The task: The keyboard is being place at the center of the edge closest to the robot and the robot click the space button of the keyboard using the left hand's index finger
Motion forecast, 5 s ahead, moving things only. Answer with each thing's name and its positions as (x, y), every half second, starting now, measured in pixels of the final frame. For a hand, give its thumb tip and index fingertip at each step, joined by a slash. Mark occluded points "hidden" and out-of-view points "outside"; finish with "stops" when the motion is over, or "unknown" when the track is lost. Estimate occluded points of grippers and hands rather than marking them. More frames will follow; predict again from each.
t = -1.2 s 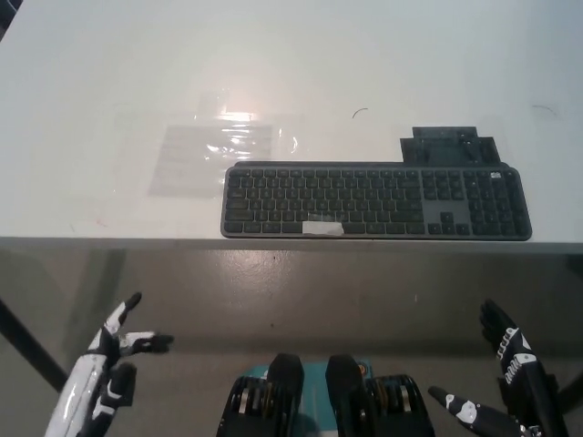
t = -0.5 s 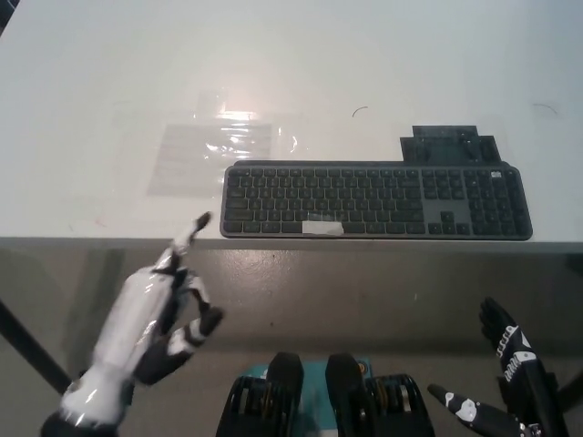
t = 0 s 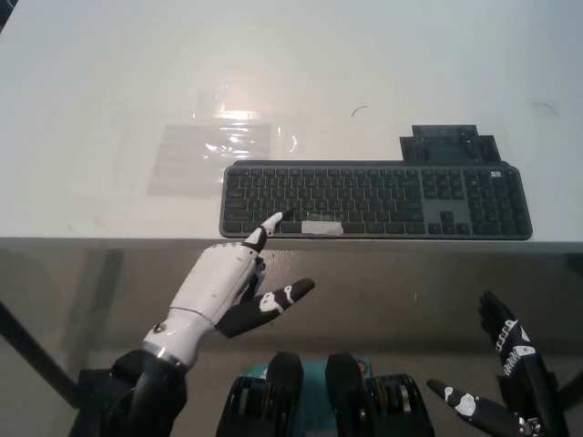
left robot hand: (311, 283)/(291, 212) (324, 278)/(301, 221) (344, 276)/(319, 224) (355, 275)/(329, 227) (355, 274)/(328, 227) (354, 276)/(328, 229) (360, 295)/(337, 237) (358, 337)/(343, 240) (240, 383)/(239, 281) (171, 381)/(180, 317) (155, 368)/(169, 315)
right robot hand: (430, 382)/(487, 294) (429, 378)/(487, 289) (429, 372)/(486, 284) (429, 371)/(486, 282) (428, 368)/(485, 279) (427, 366)/(484, 276) (427, 368)/(482, 277) (427, 373)/(481, 284) stops

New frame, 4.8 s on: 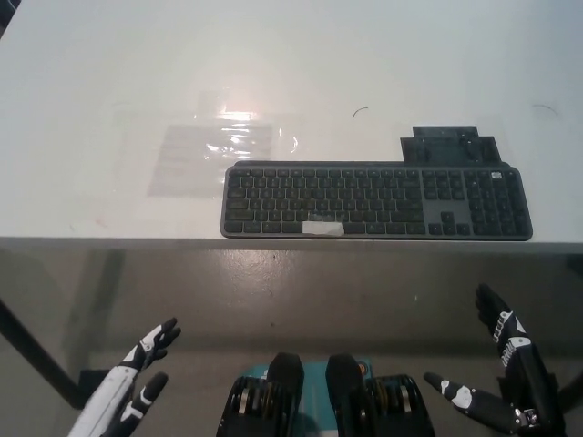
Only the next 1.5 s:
left robot hand: (163, 377)/(174, 321) (150, 363)/(165, 312) stops

